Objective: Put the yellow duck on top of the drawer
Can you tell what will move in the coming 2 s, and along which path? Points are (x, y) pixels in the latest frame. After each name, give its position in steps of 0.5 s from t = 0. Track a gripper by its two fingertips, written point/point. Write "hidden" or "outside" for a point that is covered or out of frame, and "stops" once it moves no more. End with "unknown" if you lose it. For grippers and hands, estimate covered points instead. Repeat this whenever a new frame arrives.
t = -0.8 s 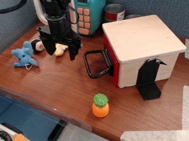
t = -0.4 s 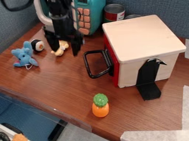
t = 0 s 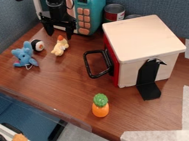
yellow plush duck: (60, 46) (61, 40) (61, 34) (88, 26) (132, 17)
black robot gripper: (50, 36)/(69, 39) (53, 33)/(69, 38) (55, 31)/(69, 36) (83, 25)/(95, 31) (127, 16)/(139, 23)

